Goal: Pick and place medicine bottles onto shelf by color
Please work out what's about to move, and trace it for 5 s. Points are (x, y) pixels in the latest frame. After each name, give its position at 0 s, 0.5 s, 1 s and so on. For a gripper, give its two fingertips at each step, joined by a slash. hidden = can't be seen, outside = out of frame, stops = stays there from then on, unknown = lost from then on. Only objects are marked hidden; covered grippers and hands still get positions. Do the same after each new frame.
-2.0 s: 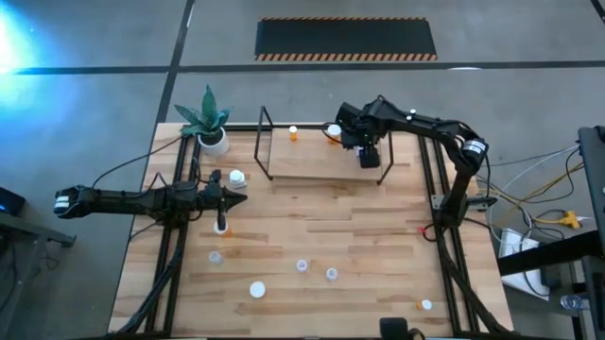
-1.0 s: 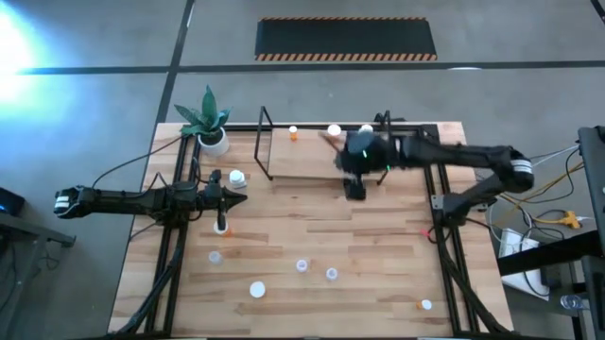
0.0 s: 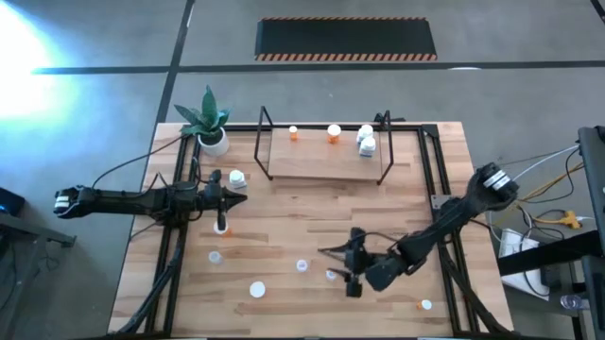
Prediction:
large orange pill bottle: (223, 230) (223, 230) (223, 230) (223, 230) (223, 230) (223, 230) hidden hidden (271, 221) hidden hidden
robot's left gripper: (247, 198)/(247, 198) (247, 190)/(247, 190) (248, 205)/(248, 205) (219, 228)/(220, 231) (208, 224)/(214, 237) (222, 221)/(227, 235) (226, 221)/(230, 234) (233, 224)/(236, 233) (278, 212)/(279, 223) (326, 167)/(328, 178) (329, 146)/(334, 154)
robot's right gripper: (327, 267)/(329, 252) (318, 284)/(318, 269) (332, 286)/(334, 270) (336, 282)/(339, 267) (336, 282)/(339, 267) (335, 283)/(338, 267) (335, 283)/(338, 267) (335, 282)/(338, 267) (339, 287)/(341, 272) (348, 296)/(350, 280) (348, 296)/(350, 280)

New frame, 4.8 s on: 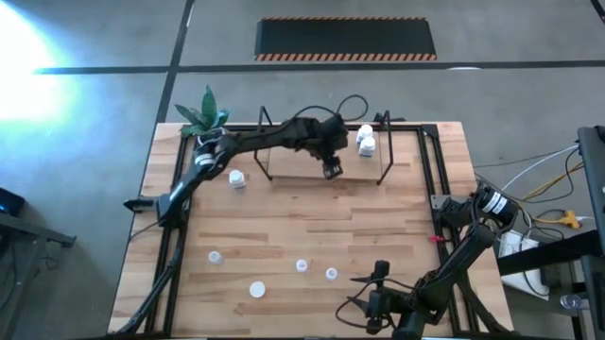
robot's left gripper: (331, 151)/(335, 160) (328, 146)/(333, 154) (330, 146)/(335, 154) (330, 145)/(335, 155) (334, 139)/(340, 151) (318, 138)/(323, 151) (288, 174)/(292, 189) (268, 237)/(269, 253) (257, 248)/(258, 264) (262, 247)/(265, 262) (262, 246)/(265, 262)
robot's right gripper: (348, 296)/(350, 280) (348, 295)/(351, 279) (348, 295)/(351, 279) (348, 295)/(351, 279) (348, 295)/(351, 279) (348, 295)/(351, 279) (351, 285)/(355, 271) (347, 276)/(352, 262) (354, 309)/(355, 292) (416, 311)/(421, 296) (430, 315)/(436, 301)

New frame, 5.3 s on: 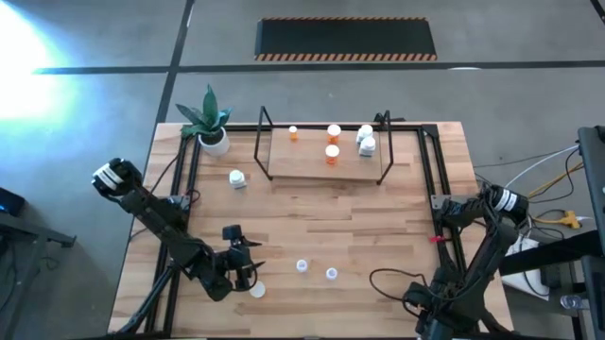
small orange pill bottle: hidden hidden hidden hidden hidden (311, 228) (312, 230) (311, 230) (295, 222) (288, 219) (287, 218)
robot's left gripper: (262, 246)/(265, 262) (263, 246)/(266, 262) (264, 244)/(268, 259) (281, 231)/(286, 245) (314, 220)/(318, 235) (317, 224)/(318, 230) (316, 227)/(317, 231) (316, 226)/(317, 231) (308, 222)/(309, 226) (294, 217)/(295, 222) (295, 217)/(296, 222)
robot's right gripper: (429, 312)/(434, 298) (424, 310)/(426, 303) (371, 282)/(372, 275) (326, 230)/(328, 223) (316, 226)/(317, 220) (312, 227)/(314, 220) (318, 230)/(319, 219) (317, 226)/(317, 226) (319, 219)/(319, 218) (303, 229)/(304, 226) (291, 226)/(294, 214)

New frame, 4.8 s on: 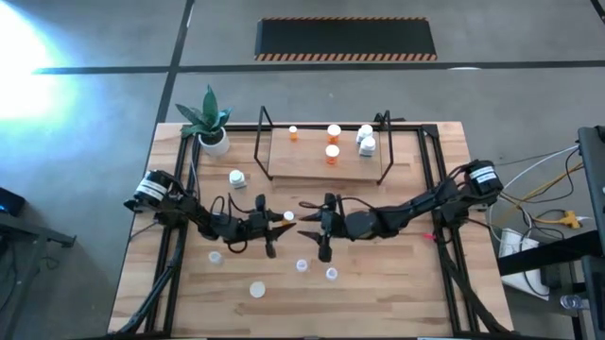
small orange pill bottle: (287, 218) (288, 218) (289, 209) (288, 184) (285, 154) (290, 147) stops
robot's left gripper: (295, 217)/(296, 222) (295, 218)/(296, 222) (292, 210)/(296, 221) (268, 199)/(275, 210) (269, 203)/(275, 215) (269, 204)/(275, 216) (269, 204)/(275, 216) (270, 207)/(275, 219) (272, 244)/(271, 260) (222, 230)/(226, 245) (227, 194)/(236, 204)
robot's right gripper: (298, 229)/(300, 218) (287, 220)/(290, 210) (288, 216)/(289, 211) (284, 171)/(287, 167) (285, 153)/(287, 150) (291, 143)/(294, 141) (290, 144)/(296, 140) (301, 148)/(308, 139) (310, 214)/(314, 202) (326, 244)/(331, 232) (335, 258)/(339, 245)

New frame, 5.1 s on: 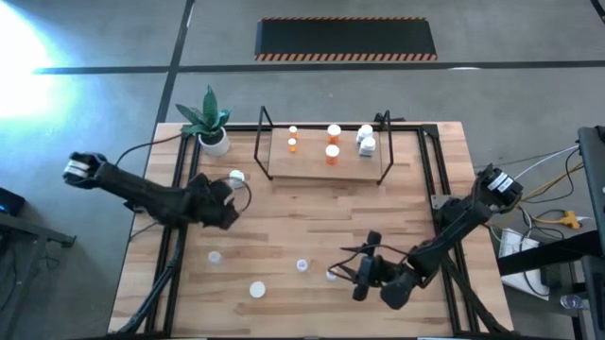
white square medicine bottle: (237, 179) (237, 179) (240, 183) (246, 189) (248, 183) (249, 182) (250, 185) (261, 199) (310, 216) (334, 220) (346, 221)
robot's left gripper: (225, 187)/(235, 197) (228, 170)/(238, 181) (236, 179)/(246, 194) (239, 184)/(251, 197) (247, 175)/(262, 182) (247, 179)/(261, 188) (247, 178)/(261, 186) (267, 193)/(273, 200) (317, 210)/(320, 220) (353, 213)/(354, 224) (354, 209)/(356, 224)
robot's right gripper: (337, 262)/(340, 249) (337, 265)/(341, 252) (337, 266)/(340, 252) (337, 266)/(340, 252) (337, 266)/(340, 252) (337, 266)/(340, 253) (338, 269)/(341, 256) (342, 276)/(345, 262) (364, 267)/(368, 254) stops

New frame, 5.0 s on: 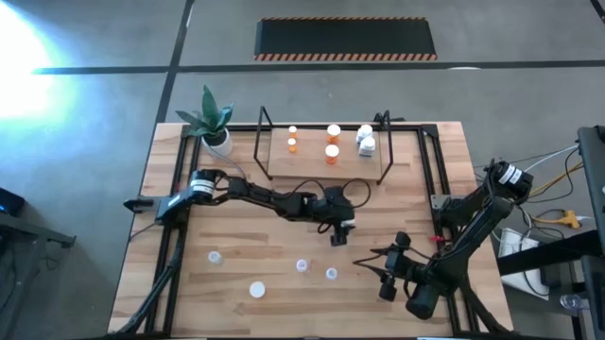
white square medicine bottle: (346, 221) (346, 221) (346, 221) (346, 221) (346, 219) (349, 210) (355, 190) (362, 171) (366, 160) stops
robot's left gripper: (354, 209)/(356, 224) (320, 209)/(323, 227) (297, 232)/(301, 249) stops
robot's right gripper: (366, 264)/(370, 252) (357, 248)/(361, 236) (344, 231)/(346, 218) (350, 225)/(349, 207) (346, 225)/(345, 213) (348, 193)/(349, 182) (359, 166)/(362, 156) (364, 167)/(367, 157) (364, 164)/(369, 150) (353, 139)/(359, 130) (367, 116)/(367, 116)

